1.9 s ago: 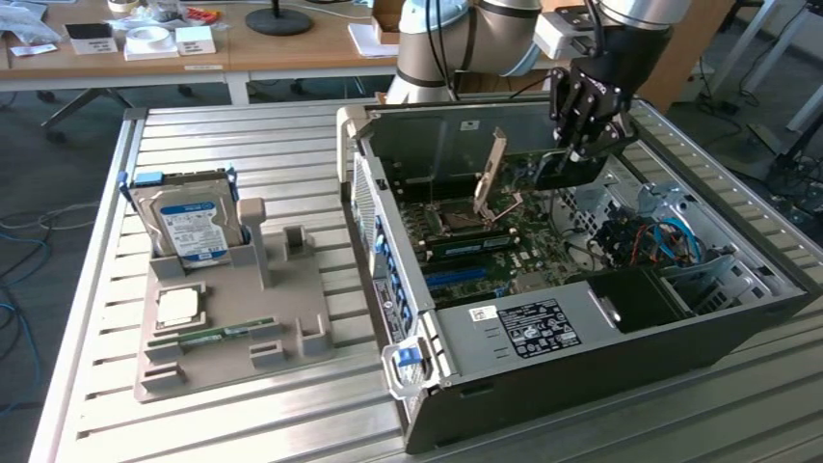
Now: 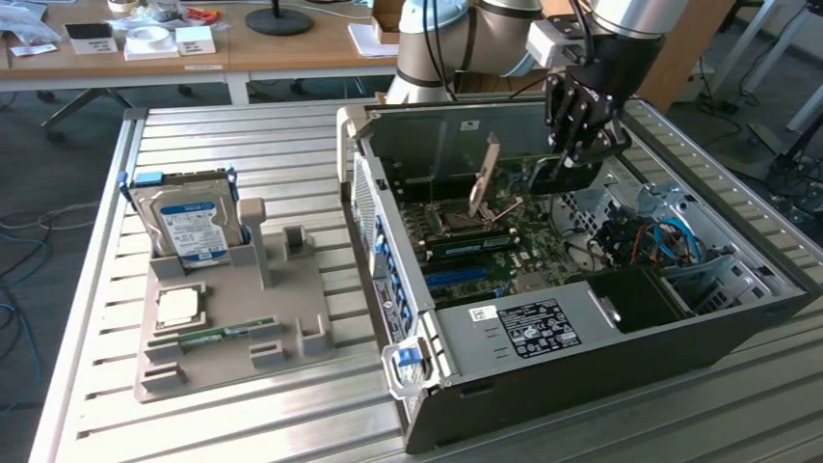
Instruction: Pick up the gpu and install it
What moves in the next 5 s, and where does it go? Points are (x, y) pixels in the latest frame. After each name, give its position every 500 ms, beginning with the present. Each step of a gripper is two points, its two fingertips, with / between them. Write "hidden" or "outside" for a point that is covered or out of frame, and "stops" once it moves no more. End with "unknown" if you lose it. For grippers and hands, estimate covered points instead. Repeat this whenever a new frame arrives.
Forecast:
graphics card with metal bracket: (535, 177) (532, 180) (529, 182) (525, 183) (525, 183) (522, 184) stops
gripper: (552, 167)/(559, 176) (550, 171)/(556, 180) (548, 172)/(554, 181) (543, 172)/(550, 182) (543, 173)/(550, 183) stops

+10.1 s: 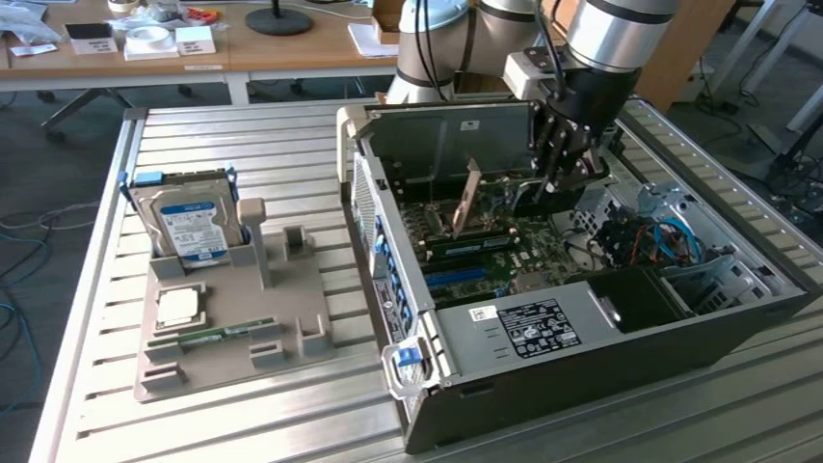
graphics card with metal bracket: (513, 201) (513, 201) (512, 202) (511, 204) (510, 206) (508, 209) (507, 211) (506, 212) (503, 213) stops
gripper: (536, 190)/(542, 200) (536, 190)/(542, 200) (535, 190)/(542, 200) (534, 193)/(540, 203) (532, 196)/(538, 206) (530, 198)/(536, 208) (528, 199)/(534, 209) (528, 201)/(534, 211) stops

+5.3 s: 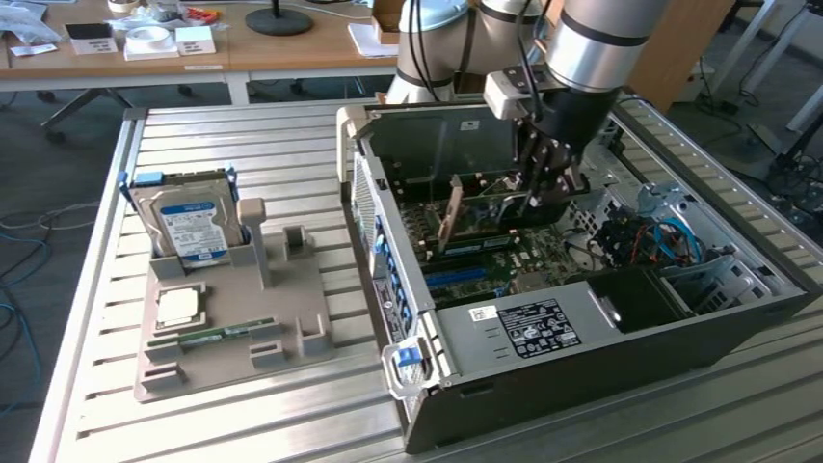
graphics card with metal bracket: (499, 216) (498, 216) (497, 217) (495, 218) (494, 219) (492, 221) (491, 222) (490, 223) (489, 225) stops
gripper: (521, 203)/(526, 213) (520, 203)/(525, 213) (520, 204)/(526, 214) (519, 207)/(525, 217) (518, 207)/(523, 217) (516, 209)/(521, 219) (514, 210)/(520, 220) (513, 213)/(518, 223) (512, 213)/(518, 223) (510, 215)/(516, 226) (508, 219)/(513, 229)

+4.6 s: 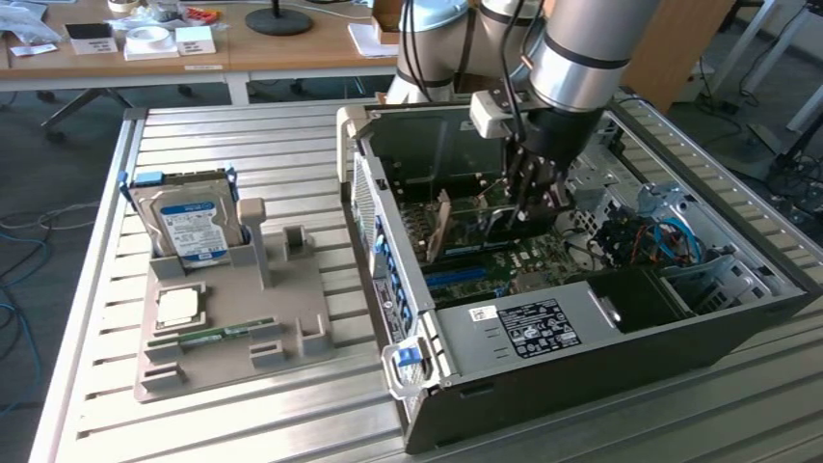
graphics card with metal bracket: (486, 228) (484, 229) (483, 231) (481, 233) (479, 234) (478, 235) (477, 236) (475, 237) (473, 239) stops
gripper: (510, 216)/(515, 226) (508, 219)/(513, 229) (508, 220)/(513, 230) (505, 222)/(510, 232) (503, 222)/(508, 233) (503, 223)/(508, 233) (502, 224)/(507, 234) (501, 225)/(506, 235) (497, 228)/(503, 238) (496, 230)/(501, 240) (491, 231)/(496, 242)

